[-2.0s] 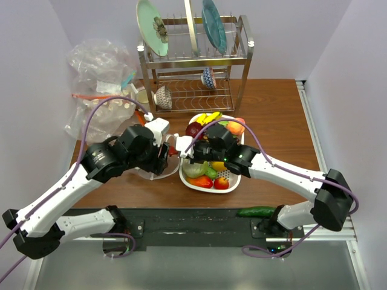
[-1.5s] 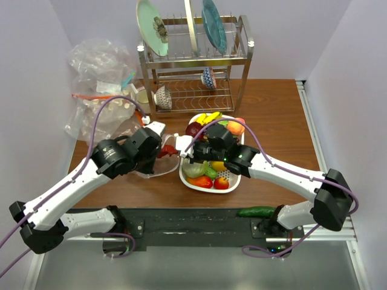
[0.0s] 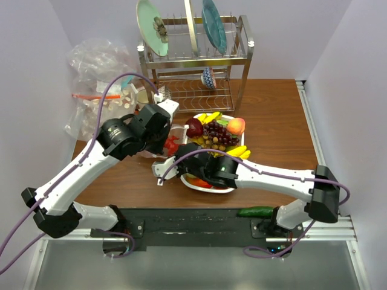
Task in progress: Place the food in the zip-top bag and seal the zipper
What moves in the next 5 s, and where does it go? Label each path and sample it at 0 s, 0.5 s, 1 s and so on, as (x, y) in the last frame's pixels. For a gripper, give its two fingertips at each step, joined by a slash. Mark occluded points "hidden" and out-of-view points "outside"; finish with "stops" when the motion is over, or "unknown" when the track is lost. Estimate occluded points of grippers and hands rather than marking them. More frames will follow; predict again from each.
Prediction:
clear polka-dot zip-top bag: (161, 140) (159, 147) (158, 155) (159, 156) (159, 156) (158, 154) (154, 162) (154, 161) (153, 158) (153, 157) (159, 154)
red toy lobster: (169, 144) (168, 152) (169, 161) (169, 161) (169, 161) (168, 159) (155, 169) (158, 168) (158, 166) (158, 166) (163, 162)
robot's left gripper: (161, 144)/(161, 144) (162, 147)/(162, 147) (159, 153)/(159, 153) (159, 159)/(159, 159) (159, 155)/(159, 155) (156, 154)/(156, 154) (144, 147)/(144, 147) (145, 145)/(145, 145) (144, 141)/(144, 141) (142, 140)/(142, 140) (140, 147)/(140, 147)
robot's right gripper: (179, 147)/(179, 147) (176, 151)/(176, 148) (180, 146)/(181, 138) (188, 151)/(193, 141) (183, 156)/(186, 150) (180, 144)/(180, 144) (175, 111)/(176, 110) (177, 157)/(181, 148) (168, 152)/(171, 146) (168, 151)/(168, 151) (168, 124)/(168, 124)

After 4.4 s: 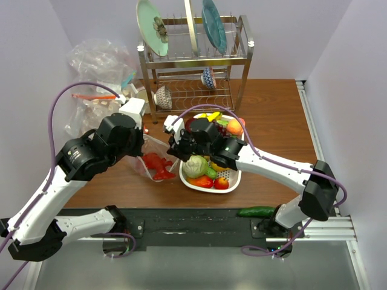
clear polka-dot zip-top bag: (152, 157) (159, 154) (161, 152) (163, 150) (164, 150) (163, 149) (163, 149) (164, 148) (168, 144) (167, 139) (164, 131)
red toy lobster: (157, 166) (162, 163) (165, 159) (167, 155) (170, 154) (171, 152) (173, 152) (172, 148) (169, 149) (171, 140) (172, 134)
robot's left gripper: (143, 140)/(143, 140) (140, 147)/(140, 147) (139, 160)/(147, 162) (147, 148)/(167, 159) (158, 152)/(178, 164) (168, 160)/(176, 165) (163, 160)/(181, 171) (168, 160)/(182, 170) (165, 161)/(165, 162) (153, 156)/(153, 156) (152, 147)/(152, 147)
robot's right gripper: (168, 151)/(168, 151) (169, 127)/(169, 127) (170, 137)/(170, 137) (164, 130)/(164, 130) (165, 130)/(165, 130) (167, 131)/(167, 131) (169, 132)/(169, 132) (168, 129)/(168, 129) (169, 128)/(169, 128) (160, 125)/(160, 125) (156, 119)/(156, 119)

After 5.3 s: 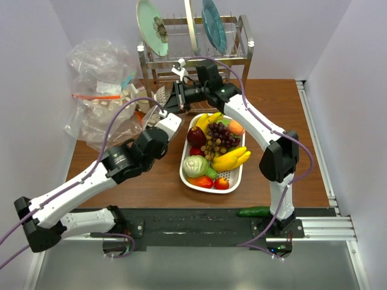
clear polka-dot zip-top bag: (161, 124) (163, 122) (175, 124) (182, 115) (185, 111) (187, 108) (185, 107) (183, 106) stops
red toy lobster: hidden hidden (179, 121) (181, 114) (184, 111) (183, 112) (181, 111) (176, 110) stops
robot's left gripper: (156, 138)/(156, 138) (159, 131)/(159, 131) (163, 115)/(163, 115) (173, 98)/(173, 98) (174, 100)/(175, 100) (172, 114)/(182, 122) (168, 104)/(181, 112) (145, 102)/(157, 105) (149, 111)/(159, 113) (157, 112)/(161, 112) (159, 109)/(159, 109)
robot's right gripper: (159, 115)/(159, 115) (162, 112)/(162, 112) (179, 105)/(180, 104) (186, 92)/(186, 92) (193, 89)/(193, 89) (192, 85)/(192, 85) stops

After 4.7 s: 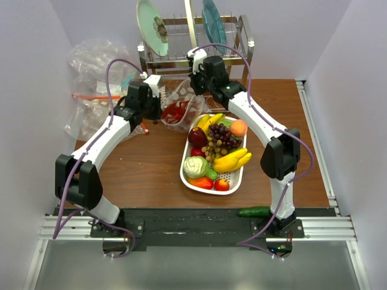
clear polka-dot zip-top bag: (183, 106) (181, 107) (178, 107) (177, 108) stops
red toy lobster: (175, 112) (174, 107) (172, 104) (170, 107) (170, 109) stops
robot's left gripper: (161, 112)/(161, 112) (156, 103)/(156, 103) (151, 104)/(151, 104) (151, 107)/(151, 107) stops
robot's right gripper: (191, 85)/(192, 85) (198, 86)/(198, 86) (196, 94)/(197, 93) (192, 93)/(195, 91) (198, 95)/(205, 92) (211, 118)/(225, 114) (200, 144)/(210, 138) (190, 143)/(204, 134) (190, 142)/(204, 133) (190, 143)/(204, 136) (192, 134)/(206, 126)

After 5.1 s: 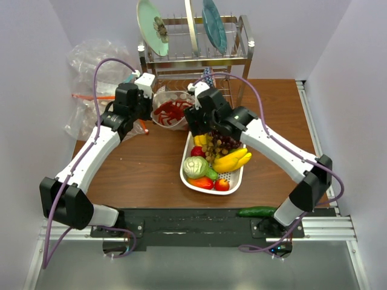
dark red apple: hidden (180, 109) (177, 111) (181, 116) (183, 117) (183, 117) (183, 112) (181, 118) stops
robot's right gripper: (191, 128)/(206, 119) (172, 107)/(187, 98) (170, 109)/(185, 101) (173, 108)/(191, 98) (193, 101)/(207, 93) (196, 109)/(196, 109) (197, 94)/(197, 94) (187, 108)/(193, 104) (203, 125)/(215, 118) (220, 167)/(232, 162) (220, 177)/(227, 174)

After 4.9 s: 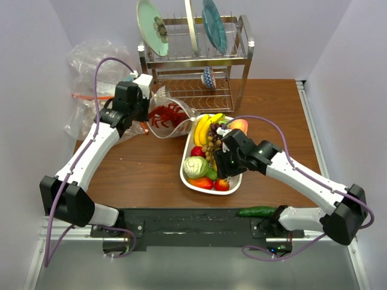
small red-orange fruit: (222, 185) (222, 185) (222, 185) (200, 154) (181, 128) (174, 127) (168, 126) stops
robot's right gripper: (218, 176)/(229, 172) (222, 180)/(226, 178) (225, 181)/(225, 181) (217, 153)/(217, 153) (182, 119)/(182, 119) (167, 120)/(168, 119) (169, 122)/(180, 116) (194, 134)/(214, 125) (209, 161)/(226, 152) (206, 175)/(218, 169) (197, 180)/(213, 170)

